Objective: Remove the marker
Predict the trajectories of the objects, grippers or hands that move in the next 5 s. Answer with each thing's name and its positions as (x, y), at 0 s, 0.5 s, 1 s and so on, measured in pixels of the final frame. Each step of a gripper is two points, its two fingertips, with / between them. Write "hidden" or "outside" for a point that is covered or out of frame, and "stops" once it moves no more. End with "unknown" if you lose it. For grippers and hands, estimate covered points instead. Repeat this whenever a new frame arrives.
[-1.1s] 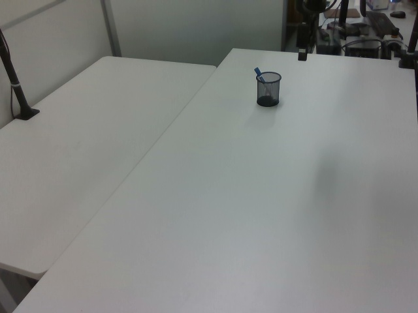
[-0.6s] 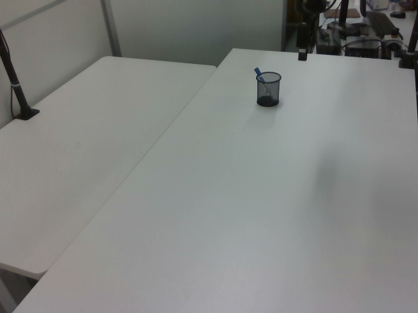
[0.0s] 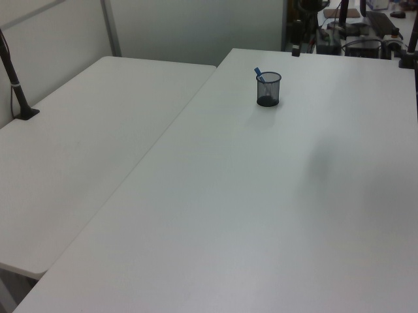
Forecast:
blue and white marker: (266, 85) (266, 85) (266, 85) (266, 85) (266, 85) (266, 85) (266, 79) (264, 67) (265, 70) (265, 103) (264, 123)
gripper: (307, 43)/(297, 57) (290, 43)/(278, 55) (285, 47)/(271, 57) (272, 58)/(261, 65) (265, 66)/(258, 71) (262, 68)/(259, 71) (261, 65)/(258, 67) (260, 37)/(257, 38) (257, 53)/(255, 55) (253, 90)/(251, 92) (252, 106)/(249, 110)

